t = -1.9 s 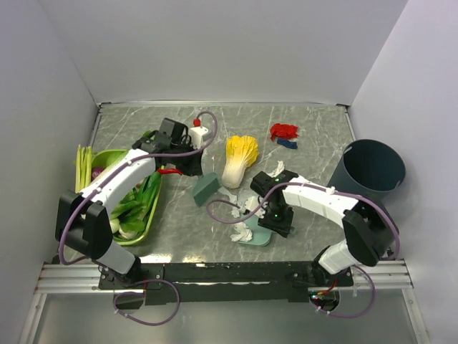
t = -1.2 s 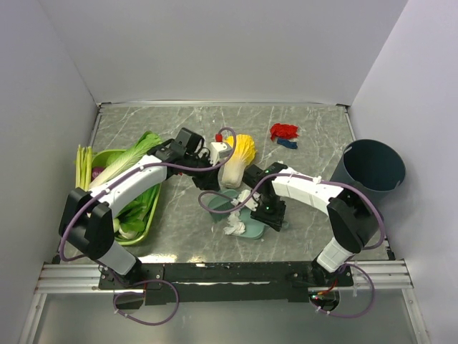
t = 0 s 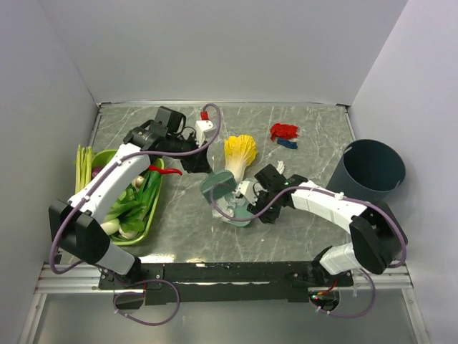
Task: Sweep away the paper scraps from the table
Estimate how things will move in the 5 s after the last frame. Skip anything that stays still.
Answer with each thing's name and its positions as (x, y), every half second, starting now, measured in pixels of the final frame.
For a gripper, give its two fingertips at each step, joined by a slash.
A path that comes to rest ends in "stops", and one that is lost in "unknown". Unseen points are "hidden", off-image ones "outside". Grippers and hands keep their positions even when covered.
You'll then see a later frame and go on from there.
green hand brush: (216, 183) (198, 130) (183, 116) (193, 139) (201, 150) (206, 156) (208, 157) (208, 156) (208, 156) (208, 156) (190, 130)
mint green dustpan: (237, 210) (229, 190) (246, 153) (286, 133) (327, 127) (369, 130) (394, 137) (409, 141) (415, 138) (416, 134) (345, 97)
white crumpled paper scrap: (223, 209) (223, 196) (247, 161) (285, 143) (320, 137) (357, 139) (382, 144) (396, 150) (384, 156) (353, 166) hidden
white paper strip: (235, 201) (234, 189) (256, 157) (292, 139) (328, 133) (365, 133) (389, 139) (401, 144) hidden hidden hidden
robot's left gripper: (210, 169)/(211, 170) (196, 123)/(197, 124) (172, 112)/(173, 113) (183, 137)/(184, 138) (189, 142)/(190, 142) (196, 149)/(197, 149) (199, 150)/(200, 150) (198, 148)/(199, 149) (198, 147)/(199, 148) (198, 148)/(199, 149) (189, 133)/(190, 133)
robot's right gripper: (263, 221)/(265, 215) (254, 212)/(256, 205) (271, 179)/(276, 173) (308, 168)/(314, 162) (340, 163)/(349, 160) (370, 169)/(380, 168) (413, 173)/(425, 172) (440, 184)/(451, 178) outside outside (383, 121)/(392, 114)

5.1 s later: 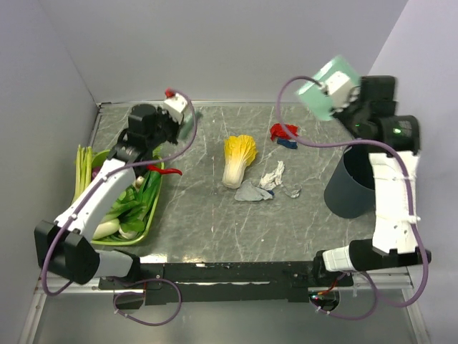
green hand brush: (187, 125) hidden hidden (145, 140) (173, 146) (194, 125) (240, 131) (262, 143) (262, 142) (265, 142) (268, 144)
mint green dustpan: (330, 90) (290, 114) (288, 112) (287, 111) (286, 110) (294, 109) (308, 126) (306, 176) (296, 212) (292, 220) (292, 216)
robot's left gripper: (182, 121)/(183, 122) (137, 95)/(138, 96) (124, 118)/(125, 119) (142, 128)/(143, 128) (169, 135)/(170, 136) (180, 114)/(180, 115) (236, 123)/(236, 124) (253, 132)/(253, 132) (252, 131)/(253, 132) (255, 132)/(256, 133) (261, 137)/(262, 138)
robot's right gripper: (352, 125)/(360, 118) (313, 145)/(320, 139) (311, 146)/(318, 140) (308, 144)/(315, 138) (308, 142)/(315, 137) (316, 141)/(323, 135) (342, 156)/(351, 151) (334, 208)/(339, 200) (322, 238)/(325, 231) (316, 240)/(320, 235) (315, 234)/(327, 223)

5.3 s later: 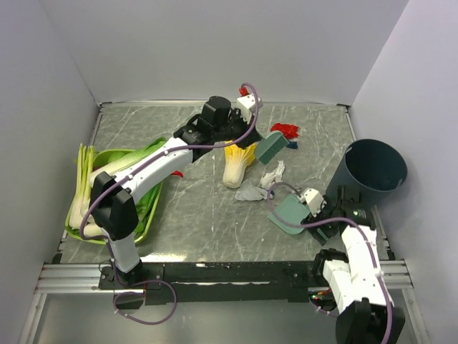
green hand brush: (269, 145) (270, 146) (292, 150) (288, 161) (271, 165) (278, 139) (267, 167) (258, 183) (234, 184) (193, 190) (213, 202)
mint green dustpan: (293, 214) (292, 216) (294, 215) (296, 215) (296, 218) (297, 220) (298, 220) (299, 222) (300, 226) (296, 227) (287, 225)
twisted white paper scrap: (273, 176) (273, 176) (273, 176) (272, 177) (270, 178) (270, 178) (269, 180) (259, 201) (255, 208) (255, 208) (259, 209)
large grey paper scrap: (253, 192) (253, 192) (253, 192) (251, 193) (248, 194) (248, 194) (247, 195) (238, 203) (230, 213) (230, 213) (236, 214)
small grey paper scrap: (292, 191) (294, 189) (299, 184) (291, 188) (279, 194) (279, 194) (279, 195) (271, 211) (267, 223) stops
thin navy paper scrap: (268, 191) (268, 191) (268, 191) (265, 192) (260, 192) (260, 192) (260, 193) (253, 207) (244, 217) (244, 217) (249, 217)
robot's left gripper: (261, 137)/(261, 138) (261, 138)/(262, 139) (283, 140)/(284, 141) (287, 154)/(288, 154) (262, 151)/(262, 152) (275, 133)/(275, 134) (273, 162)/(273, 163) (260, 180)/(260, 181) (239, 170)/(239, 171) (188, 177)/(189, 177) (212, 184)/(213, 184)
robot's right gripper: (313, 236)/(327, 220) (316, 239)/(324, 228) (323, 236)/(326, 230) (325, 236)/(329, 230) (326, 237)/(329, 231) (328, 240)/(332, 233) (328, 240)/(332, 234) (329, 241)/(333, 234) (334, 240)/(337, 233) (331, 237)/(332, 230) (322, 232)/(323, 225)

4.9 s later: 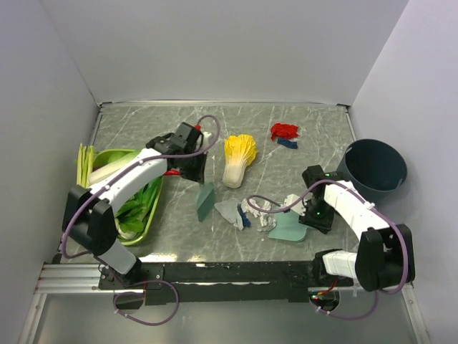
green hand brush: (205, 199) (241, 211) (240, 202) (224, 165) (213, 155) (208, 158) (206, 162) stops
mint green dustpan: (291, 225) (275, 223) (267, 215) (261, 200) (260, 182) (259, 154) (267, 129) (297, 111) (341, 117) (374, 127) (397, 136)
twisted white paper scrap: (255, 208) (271, 214) (269, 210) (263, 191) (262, 171) (263, 143) (272, 117) (303, 97) (349, 104) (381, 114) (403, 122)
large grey paper scrap: (230, 213) (258, 216) (257, 209) (245, 195) (243, 173) (245, 142) (256, 112) (289, 86) (338, 90) (373, 100) (396, 111)
small grey paper scrap: (267, 223) (278, 226) (271, 220) (266, 209) (266, 190) (267, 162) (277, 137) (306, 117) (344, 127) (372, 136) (390, 143)
thin navy paper scrap: (244, 217) (267, 219) (265, 213) (259, 202) (257, 182) (257, 152) (265, 125) (294, 106) (337, 112) (369, 122) (390, 131)
robot's left gripper: (203, 182)/(204, 182) (242, 190)/(242, 191) (238, 185)/(239, 186) (219, 147)/(220, 148) (196, 138)/(197, 139) (196, 137)/(197, 137) (201, 147)/(202, 148) (202, 148)/(203, 148) (200, 145)/(201, 145) (201, 148)/(202, 148) (200, 149)/(201, 149)
robot's right gripper: (325, 232)/(326, 226) (310, 230)/(311, 223) (300, 226)/(302, 219) (290, 219)/(293, 212) (286, 216)/(289, 210) (279, 177)/(283, 171) (281, 165)/(286, 160) (304, 149)/(311, 145) (339, 155)/(348, 154) (360, 172)/(370, 174) (384, 179)/(394, 183)

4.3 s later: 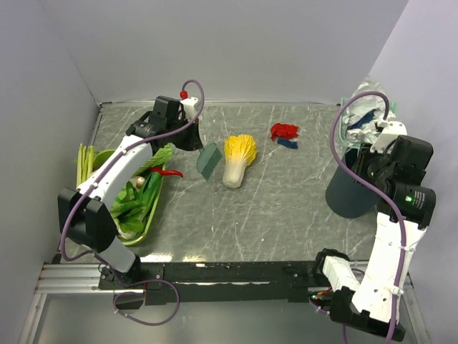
green hand brush: (208, 160) (206, 162) (203, 164) (203, 165) (203, 166) (203, 167) (203, 166) (203, 164) (204, 162) (206, 151) (220, 111)
mint green dustpan: (367, 125) (390, 133) (413, 142) (412, 142) (409, 142) (405, 143) (401, 153) (399, 160) (398, 160) (400, 129) (375, 83)
twisted white paper scrap: (374, 111) (396, 120) (418, 128) (411, 129) (401, 130) (391, 134) (379, 146) hidden hidden hidden hidden
large grey paper scrap: (366, 97) (389, 107) (412, 118) (403, 122) (390, 125) (376, 132) (364, 146) (357, 169) (356, 175) stops
small grey paper scrap: (367, 134) (384, 141) (401, 148) (399, 152) (395, 155) (391, 160) (384, 165) hidden hidden hidden hidden
thin navy paper scrap: (362, 119) (383, 128) (405, 138) (402, 139) (398, 140) (392, 142) (384, 153) hidden hidden hidden hidden
robot's left gripper: (201, 145)/(202, 146) (201, 149)/(202, 149) (198, 150)/(199, 150) (197, 151)/(198, 151) (197, 151)/(198, 152) (197, 153)/(198, 153) (198, 151)/(199, 152) (198, 150)/(199, 150) (199, 149)/(200, 149) (200, 142)/(201, 142) (210, 105)/(211, 105)
robot's right gripper: (354, 168)/(364, 169) (375, 177)/(386, 180) (392, 184)/(403, 187) (397, 187)/(408, 189) (411, 187)/(423, 186) (423, 183)/(435, 178) (428, 186)/(438, 180) (437, 190)/(446, 182) (440, 189)/(448, 181) (433, 169)/(443, 162) (372, 130)/(383, 128)

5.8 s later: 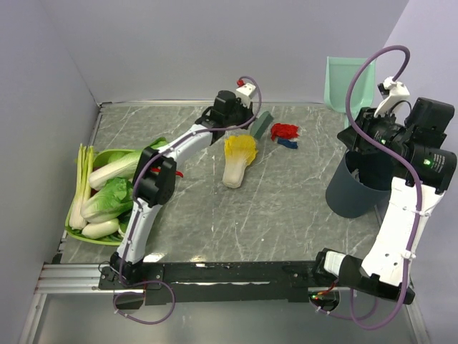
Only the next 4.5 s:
green hand brush: (260, 124) (276, 116) (276, 135) (255, 179) (219, 190) (198, 185) (186, 185) (170, 193) (177, 201) (188, 201)
mint green dustpan: (349, 87) (347, 92) (343, 95) (338, 98) (302, 151) (281, 203) (275, 224) (265, 229) (258, 226) (255, 226)
red paper scrap: (284, 131) (285, 133) (282, 144) (261, 193) (219, 204) (194, 205) (190, 208) (190, 208) (199, 212) (210, 217)
blue paper scrap: (287, 143) (287, 145) (282, 154) (258, 203) (234, 222) (225, 225) stops
robot's left gripper: (255, 117)/(256, 118) (278, 109)/(278, 110) (272, 130)/(272, 130) (250, 173)/(250, 174) (207, 181)/(208, 182) (194, 184)/(195, 185) (179, 168)/(180, 169) (170, 181)/(171, 182) (182, 194)/(183, 195) (176, 186)/(177, 186)
robot's right gripper: (339, 134)/(347, 133) (337, 137)/(345, 137) (335, 140)/(343, 140) (332, 140)/(340, 139) (318, 177)/(323, 170) (319, 219)/(319, 211) (313, 229)/(312, 221) (300, 232)/(300, 224) (291, 229)/(291, 221) (291, 230)/(291, 223)

